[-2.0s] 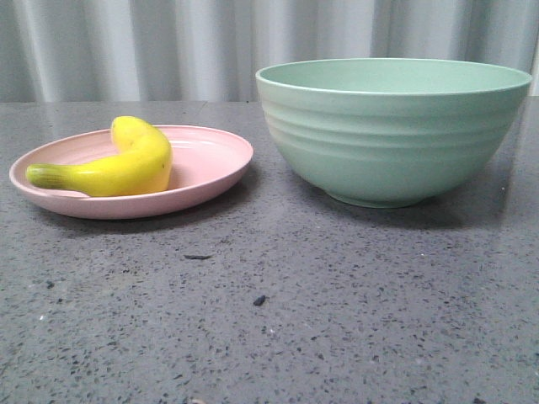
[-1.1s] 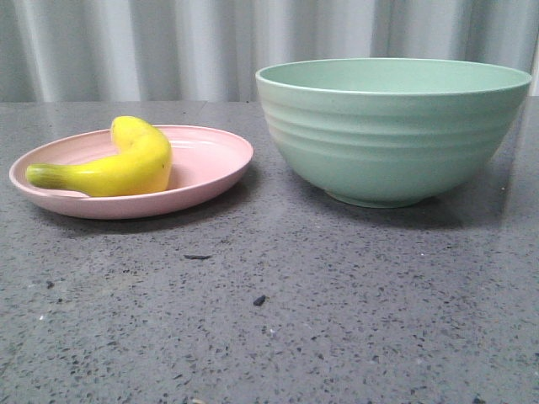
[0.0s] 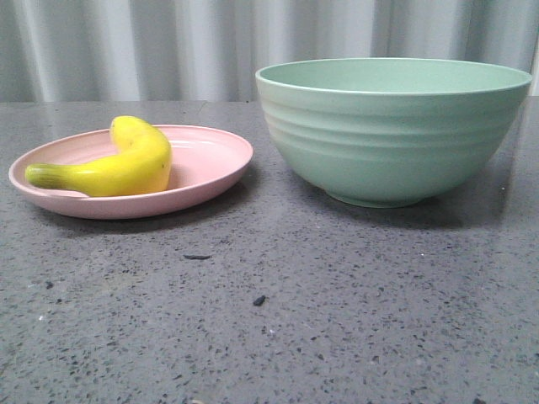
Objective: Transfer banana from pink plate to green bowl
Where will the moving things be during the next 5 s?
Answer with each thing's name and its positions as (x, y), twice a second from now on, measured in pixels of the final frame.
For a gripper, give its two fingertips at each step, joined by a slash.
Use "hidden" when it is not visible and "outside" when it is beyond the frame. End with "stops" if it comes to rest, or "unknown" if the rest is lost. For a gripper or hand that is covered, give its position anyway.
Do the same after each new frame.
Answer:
yellow banana: (120, 164) (120, 164) (120, 164) (120, 164) (120, 164) (120, 164) (120, 164) (121, 164) (124, 166) (129, 148) (130, 87)
black robot gripper: outside outside outside outside outside outside outside (127, 115)/(96, 113) (175, 170)/(142, 156) (174, 164)/(149, 144) (172, 103)/(143, 83)

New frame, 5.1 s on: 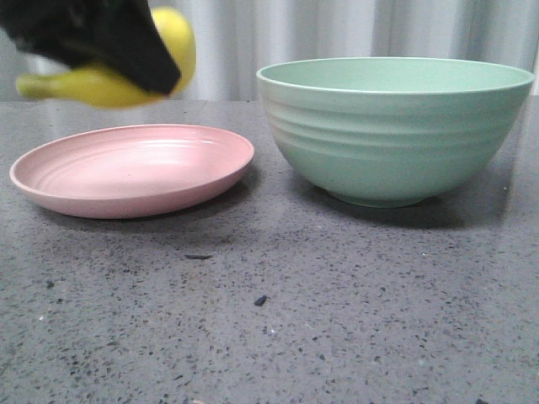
yellow banana: (131, 71) (265, 29) (365, 13) (413, 35) (423, 22) (417, 19) (401, 61) (386, 94) stops

